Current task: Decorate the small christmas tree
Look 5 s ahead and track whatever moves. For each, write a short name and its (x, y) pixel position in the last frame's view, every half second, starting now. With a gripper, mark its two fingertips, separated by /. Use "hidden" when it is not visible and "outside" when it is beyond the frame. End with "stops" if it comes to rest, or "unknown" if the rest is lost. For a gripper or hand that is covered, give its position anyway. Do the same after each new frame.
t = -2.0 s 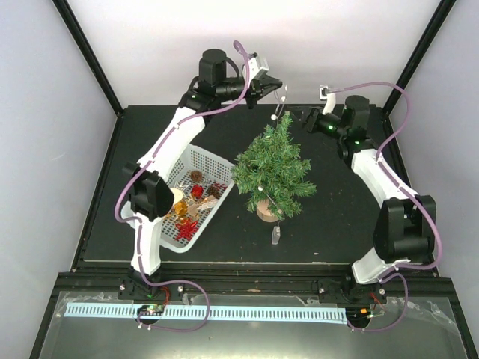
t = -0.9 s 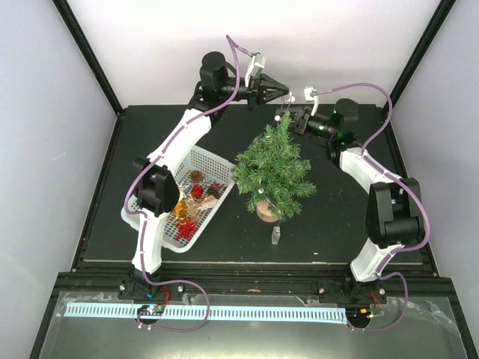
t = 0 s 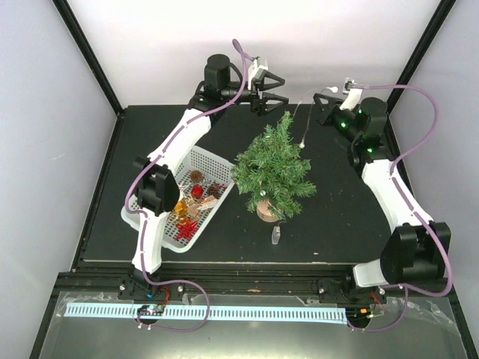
string of white ball lights: (288, 163) (299, 153) (304, 159) (304, 169) (294, 183) (287, 193) (284, 194) (282, 194) (280, 193) (277, 191) (269, 187)
robot's left gripper: (283, 82)/(287, 101) (261, 76)/(275, 96) (201, 57)/(226, 90) (224, 133)/(231, 171) (236, 147)/(238, 184) (245, 142)/(247, 179) (271, 160)/(267, 194) (281, 178)/(274, 204) (290, 192)/(285, 210) (278, 195)/(278, 195) (243, 168)/(243, 168)
robot's right gripper: (316, 96)/(316, 96) (347, 103)/(347, 103) (358, 121)/(358, 121) (357, 145)/(357, 145) (316, 160)/(316, 160) (307, 173)/(307, 173) (299, 177)/(299, 177) (289, 174)/(289, 174) (284, 171)/(284, 171) (287, 175)/(287, 175) (286, 179)/(298, 175)

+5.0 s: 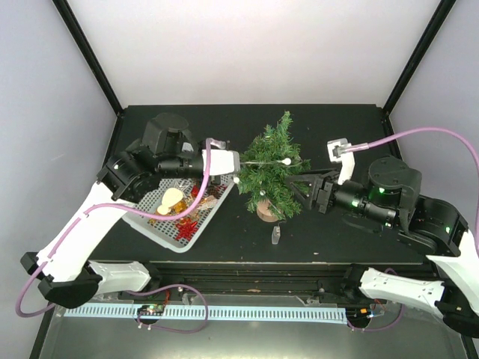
string of white ball lights: (268, 187) (262, 179) (265, 182) (266, 186) (266, 189) (266, 194) stops
robot's left gripper: (240, 164)/(240, 164) (233, 123)/(233, 123) (256, 101)/(257, 103) (275, 96)/(282, 122) (278, 94)/(286, 125) (283, 89)/(290, 124) (267, 78)/(280, 111) (211, 65)/(233, 92) (146, 127)/(172, 144) (145, 153)/(171, 166) (163, 166)/(179, 175)
robot's right gripper: (287, 179)/(299, 175) (303, 176)/(316, 172) (306, 175)/(321, 171) (305, 178)/(321, 174) (305, 179)/(322, 175) (306, 179)/(322, 175) (308, 179)/(325, 175) (309, 179)/(327, 176) (302, 194)/(320, 190) (308, 191)/(326, 188) (306, 195)/(323, 192)

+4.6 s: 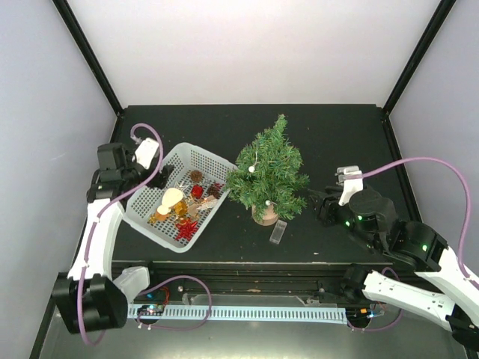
white basket of ornaments: (179, 197) (178, 196) (173, 193) (162, 187) stops
brown pine cone: (196, 177) (195, 176) (189, 173) (177, 168) stops
red gift box ornament: (197, 191) (196, 191) (190, 188) (178, 182) stops
robot's left gripper: (148, 155)/(173, 168) (167, 172)/(182, 181) (158, 171)/(177, 180) (152, 166)/(171, 174) (162, 162)/(179, 169) (169, 164)/(185, 171) (171, 168)/(184, 175) (173, 169)/(183, 174) (170, 159)/(177, 163) (170, 166)/(183, 172) (172, 164)/(184, 170)
robot's right gripper: (307, 192)/(325, 189) (304, 195)/(322, 192) (303, 197)/(321, 193) (301, 197)/(320, 194) (298, 197)/(316, 194) stops

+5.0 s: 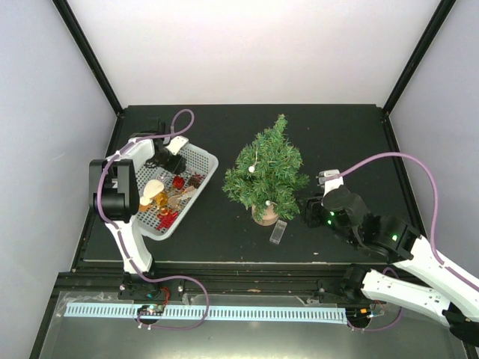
brown pine cone: (179, 168) (178, 166) (180, 162) (187, 159) (213, 163) (223, 166) (226, 169) (231, 171) (237, 173) (242, 175) (244, 176)
robot's left gripper: (173, 164)/(184, 170) (175, 165)/(183, 169) (165, 157)/(174, 162) (183, 156)/(192, 166) (210, 162)/(217, 173) (217, 161)/(222, 173) (222, 165)/(226, 176) (227, 168)/(231, 177) (235, 171)/(239, 180) (238, 165)/(244, 179) (227, 156)/(236, 176)

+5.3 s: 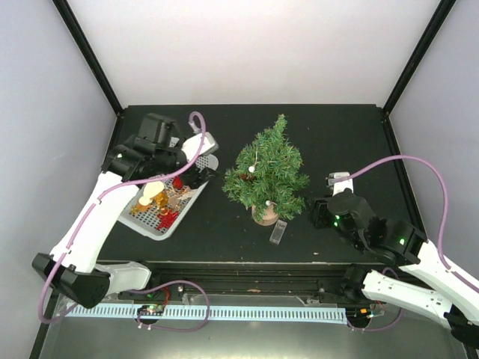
red gift box ornament: (178, 182) (178, 182) hidden (177, 180) (175, 175) (194, 162) (231, 147) (246, 148) (253, 155) (252, 158) (251, 162)
robot's left gripper: (205, 154)/(217, 174) (174, 177)/(185, 187) (171, 177)/(181, 185) (171, 181)/(180, 187) (171, 178)/(178, 182) (170, 140)/(178, 145) (224, 134)/(228, 145) (244, 149)/(246, 159) (247, 153)/(250, 163) (252, 158)/(255, 170) (246, 159)/(250, 175)

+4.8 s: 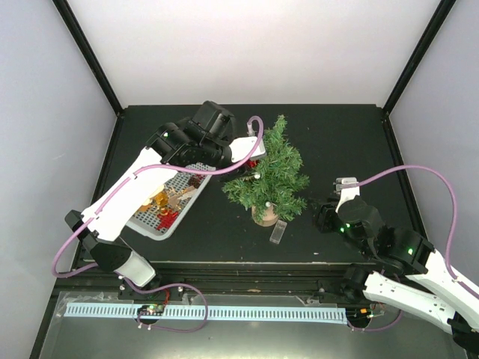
red gift box ornament: (251, 162) hidden hidden (209, 181) (200, 195) (194, 200) (192, 198) (191, 197) (189, 197) (191, 203) (198, 251)
robot's left gripper: (249, 159)/(252, 174) (242, 156)/(246, 172) (224, 152)/(228, 165) (226, 184)/(224, 200) (219, 197)/(214, 214) (213, 198)/(210, 214) (212, 193)/(210, 208) (210, 192)/(209, 211) (209, 191)/(208, 211) (210, 186)/(209, 210) (208, 181)/(208, 209)
robot's right gripper: (309, 201)/(327, 199) (308, 201)/(326, 199) (308, 202)/(325, 199) (280, 209)/(286, 199) (229, 201)/(234, 196) (202, 195)/(207, 196) (194, 201)/(197, 202) (188, 205)/(190, 206) (188, 205)/(190, 205) (192, 203)/(193, 203) (193, 202)/(200, 200)

